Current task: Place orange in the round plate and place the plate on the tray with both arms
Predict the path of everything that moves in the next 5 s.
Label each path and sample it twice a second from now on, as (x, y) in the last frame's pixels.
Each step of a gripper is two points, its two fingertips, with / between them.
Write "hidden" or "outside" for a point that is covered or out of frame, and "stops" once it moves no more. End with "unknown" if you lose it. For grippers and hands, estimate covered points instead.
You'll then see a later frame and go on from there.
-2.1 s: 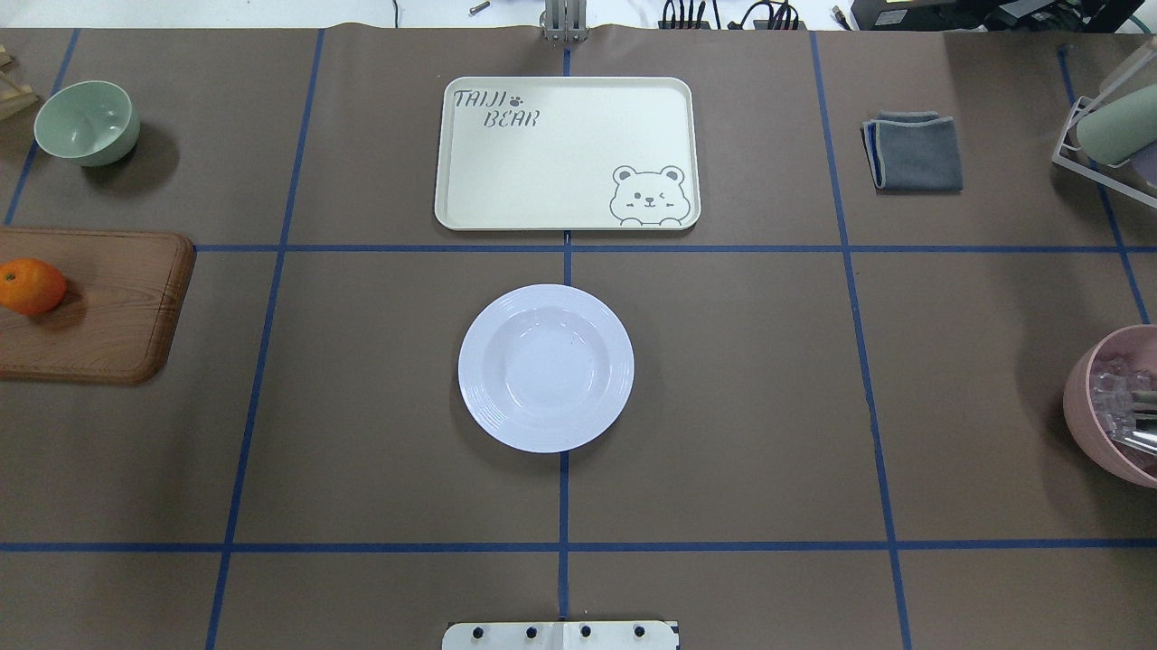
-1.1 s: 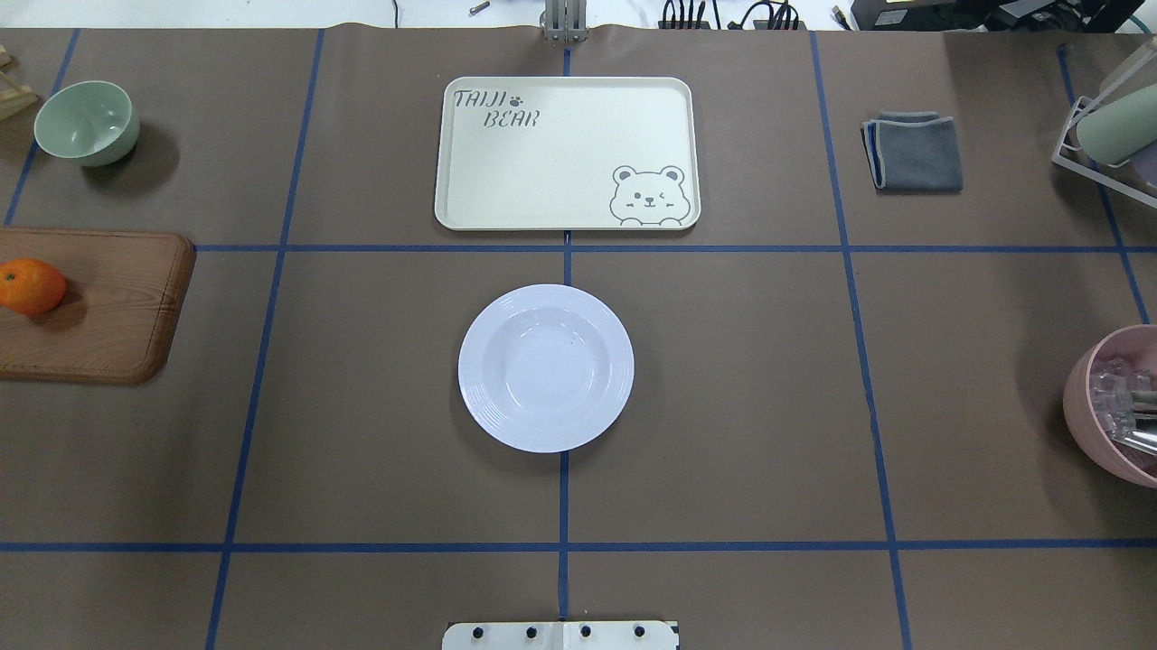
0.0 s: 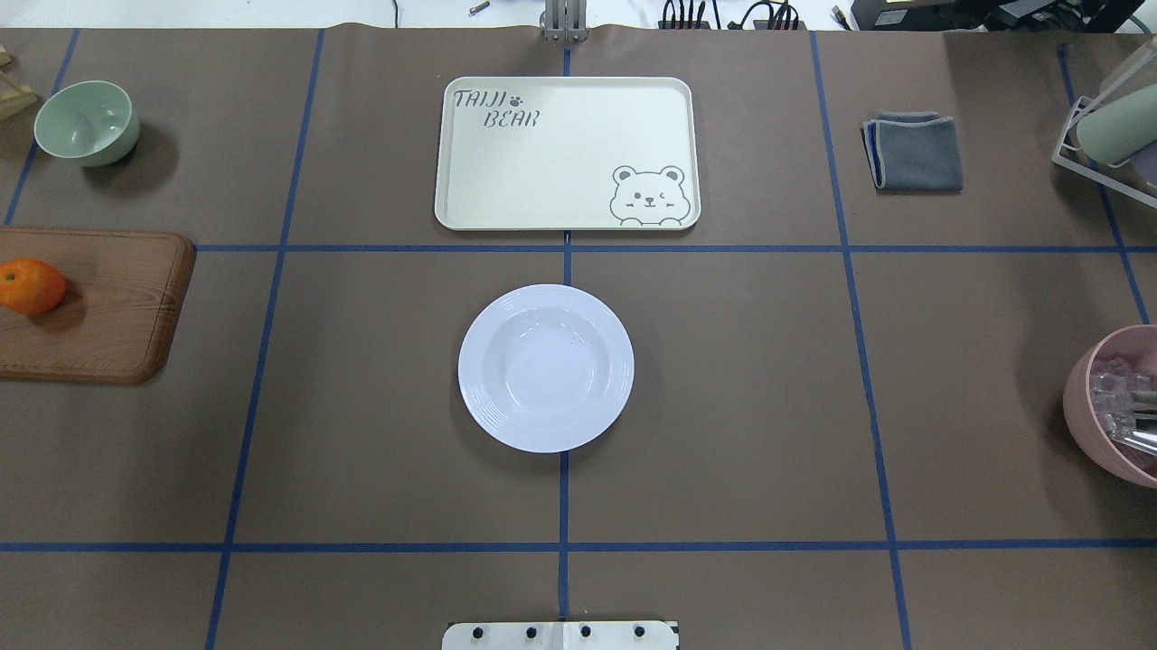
orange: (29, 285) (29, 285) (29, 285) (29, 285) (29, 285) (29, 285) (30, 284) (66, 247) (102, 211) (138, 175) (312, 246)
robot's left gripper: outside outside outside/(6, 270) outside/(35, 277) outside/(53, 278) outside/(56, 281) outside/(57, 283) (4, 280)/(56, 283) (35, 250)/(83, 253) (138, 162)/(193, 161) (349, 226)/(405, 211)

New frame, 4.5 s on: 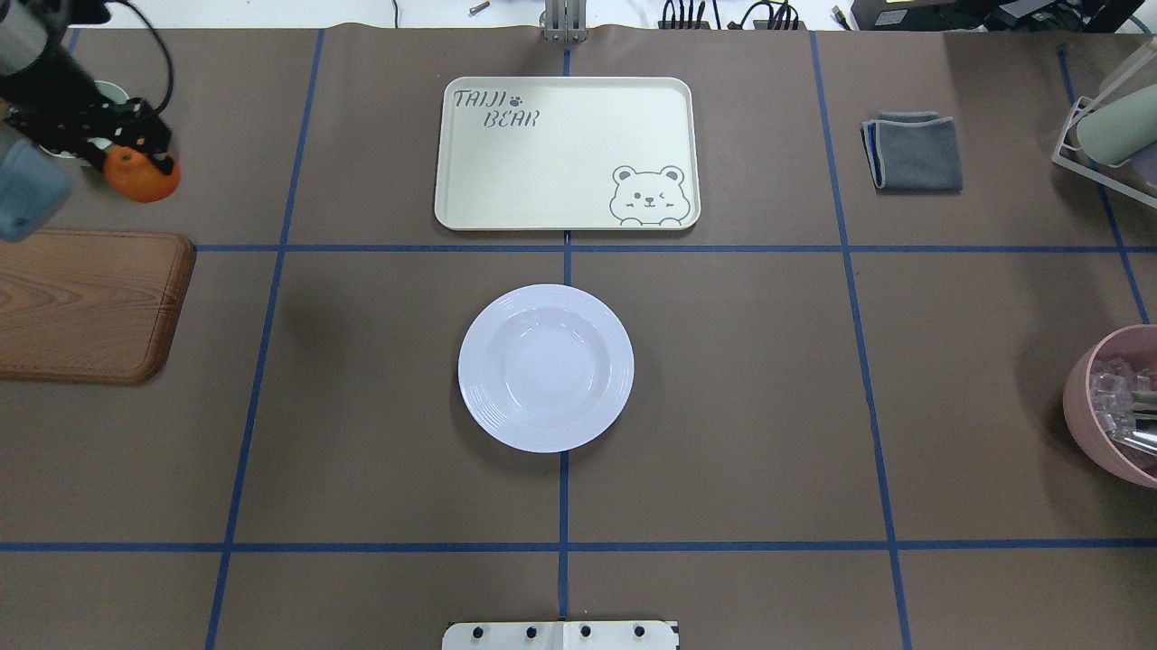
orange: (141, 172) (327, 252) (512, 332) (525, 350) (537, 367) stops
robot's left gripper: (153, 162)/(209, 160) (366, 236)/(422, 220) (486, 335)/(537, 320) (512, 367)/(562, 354) (514, 371)/(564, 359) (517, 370)/(567, 358) (500, 341)/(569, 327) (379, 259)/(449, 245) (215, 182)/(289, 174) (129, 148)/(208, 146) (68, 124)/(151, 126)
robot's right gripper: outside outside outside outside outside outside outside (1093, 200)/(1154, 199) (849, 207)/(914, 214) (710, 261)/(764, 287) (654, 292)/(698, 322)

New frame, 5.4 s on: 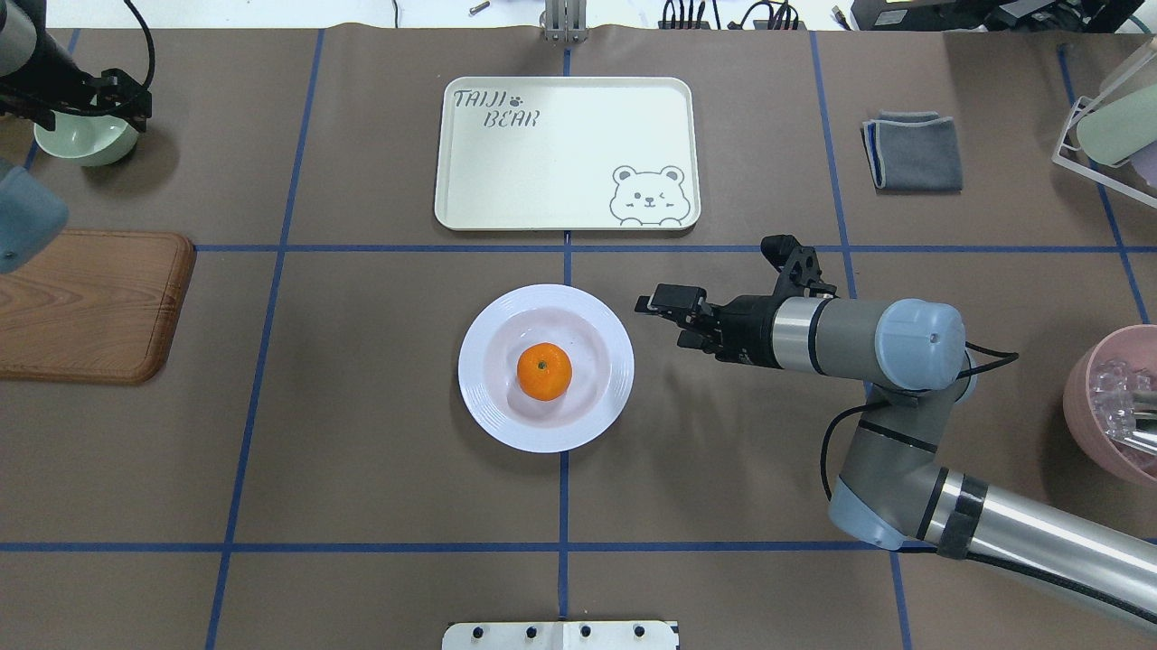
orange: (544, 370) (544, 370) (544, 370) (544, 370) (544, 370) (544, 370) (534, 365) (517, 356) (498, 325) (484, 298) (506, 212)
white round plate: (546, 367) (546, 367) (546, 367) (546, 367) (546, 367) (546, 367) (536, 362) (520, 355) (511, 345) (496, 320) (514, 232)
robot's right gripper: (633, 308)/(671, 340) (612, 327)/(651, 359) (597, 334)/(636, 366) (586, 340)/(624, 372) (576, 347)/(615, 379) (574, 349)/(613, 381) (572, 348)/(606, 377) (569, 350)/(585, 364) (565, 346)/(569, 350) (552, 323)/(555, 327) (569, 235)/(572, 239)

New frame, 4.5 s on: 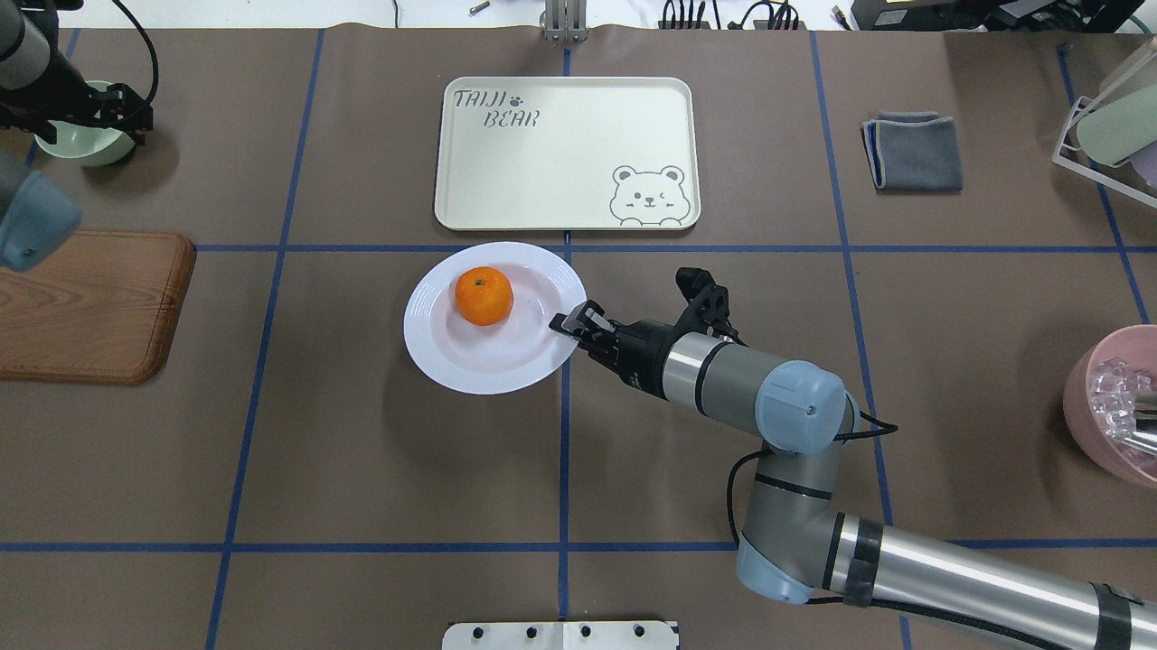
orange: (483, 296) (508, 205) (534, 113) (565, 93) (575, 105) (566, 120) stops
white round plate: (495, 318) (516, 224) (537, 130) (567, 108) (576, 120) (567, 135) (566, 144) stops
robot's left gripper: (55, 133)/(137, 136) (55, 134)/(137, 136) (60, 133)/(141, 135) (67, 125)/(149, 127) (70, 123)/(151, 125) (69, 124)/(150, 126) (69, 123)/(150, 125) (69, 122)/(150, 125) (47, 121)/(128, 126) outside/(39, 146) outside
robot's right gripper: (552, 318)/(555, 322) (571, 226)/(574, 230) (585, 140)/(587, 145) (618, 126)/(620, 132) (620, 139)/(622, 145) (607, 154)/(609, 159) (618, 161)/(644, 190) (688, 134)/(742, 166) (871, 131)/(942, 139) (1080, 162)/(1155, 141) outside

